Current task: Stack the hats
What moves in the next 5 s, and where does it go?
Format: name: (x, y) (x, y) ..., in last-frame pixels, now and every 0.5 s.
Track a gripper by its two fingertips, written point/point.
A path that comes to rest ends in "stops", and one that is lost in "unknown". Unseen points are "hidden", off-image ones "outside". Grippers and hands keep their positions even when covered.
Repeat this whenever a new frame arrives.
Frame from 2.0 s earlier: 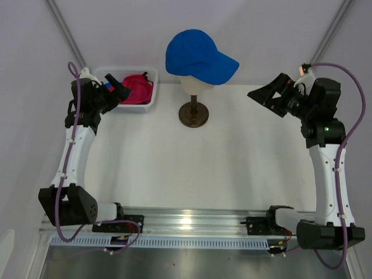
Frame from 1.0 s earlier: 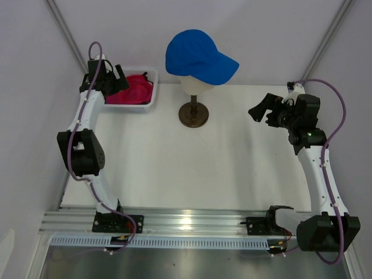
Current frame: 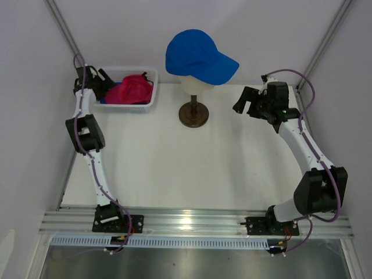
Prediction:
pink cap: (130, 90) (127, 89) (127, 91) (127, 91) (130, 90) (132, 90) (136, 90) (141, 89) (148, 88) (150, 88) (139, 89)
crumpled blue cap: (126, 93) (124, 94) (123, 94) (123, 94) (124, 93) (125, 93) (129, 92) (134, 92) (139, 92) stops
white plastic basket: (124, 90) (123, 90) (122, 90) (122, 90) (123, 90) (124, 90) (126, 89) (131, 89) (136, 89) stops
robot's left gripper: (106, 95)/(116, 85) (103, 99)/(112, 87) (98, 94)/(107, 83) (95, 97)/(106, 86) (101, 99)/(110, 87) (108, 97)/(113, 89) (114, 92)/(117, 88) (121, 96)/(127, 88) (130, 89)/(130, 89) (131, 88)/(131, 88) (105, 64)/(105, 64)
robot's right gripper: (234, 107)/(252, 112) (229, 108)/(247, 111) (227, 109)/(245, 112) (226, 109)/(244, 111) (225, 109)/(243, 112) (225, 109)/(242, 112) (225, 110)/(243, 112) (225, 110)/(243, 113) (226, 108)/(244, 111) (227, 107)/(245, 110) (227, 101)/(245, 104)

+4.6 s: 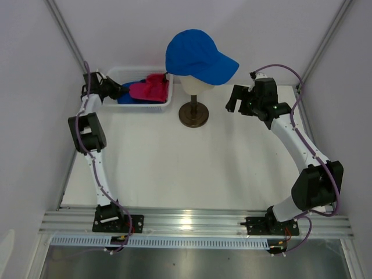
pink cap: (151, 88) (134, 89) (118, 89) (120, 104) (122, 120) (124, 119) (143, 125) (165, 91) (177, 16) (160, 31) (156, 40)
robot's left gripper: (129, 90)/(129, 90) (91, 50)/(91, 50) (101, 65)/(101, 65) (97, 90)/(97, 90) (100, 103)/(100, 103) (98, 101)/(98, 101) (88, 104)/(111, 96) (76, 115)/(95, 101) (85, 111)/(101, 98) (86, 108)/(102, 96) (84, 103)/(101, 91)
robot's right gripper: (227, 106)/(245, 109) (226, 99)/(244, 101) (175, 97)/(192, 85) (123, 139)/(135, 117) (100, 124)/(115, 106) (109, 120)/(112, 117) (132, 125)/(132, 125) (160, 96)/(160, 96) (195, 3)/(195, 3) (164, 29)/(164, 29) (170, 26)/(170, 26)

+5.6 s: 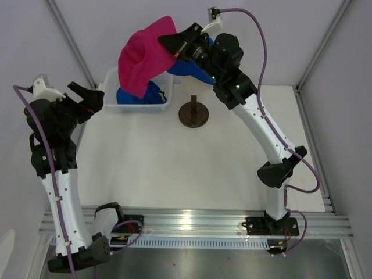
pink cap: (147, 56) (146, 56) (151, 54) (160, 54) (151, 40) (163, 35) (178, 38) (190, 39) (199, 38) (194, 40) (194, 47)
robot's left gripper: (84, 103)/(101, 91) (83, 104)/(100, 92) (82, 104)/(100, 92) (81, 105)/(99, 93) (79, 107)/(97, 94) (83, 104)/(100, 91) (85, 102)/(102, 89) (87, 101)/(104, 89) (89, 101)/(105, 90) (91, 100)/(106, 89) (100, 100)/(115, 89)
robot's right gripper: (159, 38)/(159, 38) (158, 39)/(158, 39) (159, 41)/(159, 41) (172, 39)/(172, 39) (164, 27)/(164, 27) (182, 22)/(182, 22) (196, 28)/(196, 28) (214, 33)/(214, 33) (228, 39)/(228, 39) (212, 32)/(212, 32) (217, 45)/(217, 45)

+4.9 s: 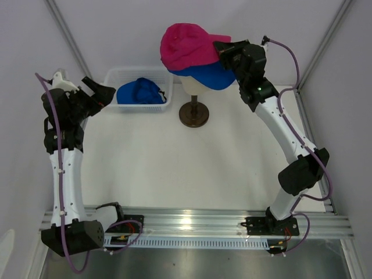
pink cap: (192, 47) (202, 50) (203, 52) (203, 52) (203, 52) (204, 54) (204, 58) (206, 62) (205, 59) stops
blue cap with spread crown: (199, 61) (204, 64) (203, 65) (203, 65) (203, 65) (203, 65) (203, 68) (204, 70) (204, 67) stops
mannequin head stand: (194, 85) (199, 86) (200, 87) (200, 87) (200, 87) (200, 87) (199, 88) (200, 88) stops
robot's left gripper: (99, 99)/(114, 89) (104, 100)/(119, 90) (110, 100)/(125, 90) (110, 100)/(126, 90) (110, 99)/(126, 89) (115, 95)/(130, 86) (115, 94)/(130, 86) (114, 95)/(129, 86) (116, 95)/(132, 87) (146, 100)/(159, 92) (172, 88)/(179, 80)
robot's right gripper: (215, 43)/(215, 43) (225, 55)/(225, 55) (224, 58)/(227, 73) (238, 53)/(243, 67) (233, 61)/(234, 65) (232, 60)/(232, 60) (233, 69)/(233, 69) (232, 78)/(232, 78) (228, 83)/(227, 89) (244, 61)/(248, 77) (230, 71)/(235, 82)

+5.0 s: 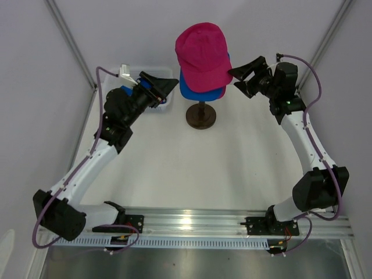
robot's left gripper: (170, 88)/(177, 80) (185, 83)/(190, 75) (186, 84)/(192, 75) (182, 86)/(189, 77) (179, 84)/(185, 74) (186, 81)/(188, 72) (184, 70)/(184, 70) (186, 68)/(186, 68) (185, 81)/(185, 81) (183, 85)/(183, 85) (175, 97)/(183, 87)
robot's right gripper: (230, 71)/(235, 82) (230, 70)/(233, 76) (229, 68)/(229, 68) (227, 71)/(227, 71) (225, 67)/(225, 67) (222, 68)/(222, 68) (221, 75)/(221, 75) (223, 78)/(223, 78) (221, 89)/(221, 89) (219, 92)/(219, 92) (213, 83)/(221, 90)

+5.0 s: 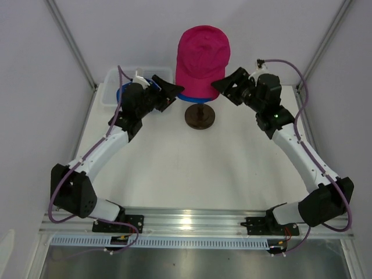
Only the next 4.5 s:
pink cap: (202, 62) (201, 61) (201, 61) (207, 60) (210, 62) (207, 60) (204, 58) (203, 58) (203, 57) (200, 57)
robot's left gripper: (175, 97)/(182, 87) (148, 60)/(163, 51) (168, 43)/(178, 37) (179, 54)/(187, 49) (188, 73)/(195, 69) (178, 79)/(190, 72) (144, 32)/(153, 26) (166, 49)/(173, 44) (168, 48)/(171, 46) (166, 56)/(167, 55)
robot's right gripper: (213, 83)/(221, 90) (224, 47)/(237, 52) (224, 37)/(235, 41) (219, 39)/(226, 43) (214, 40)/(223, 45) (214, 37)/(224, 42) (239, 34)/(250, 39) (234, 56)/(245, 63) (230, 59)/(241, 66) (225, 69)/(236, 76)

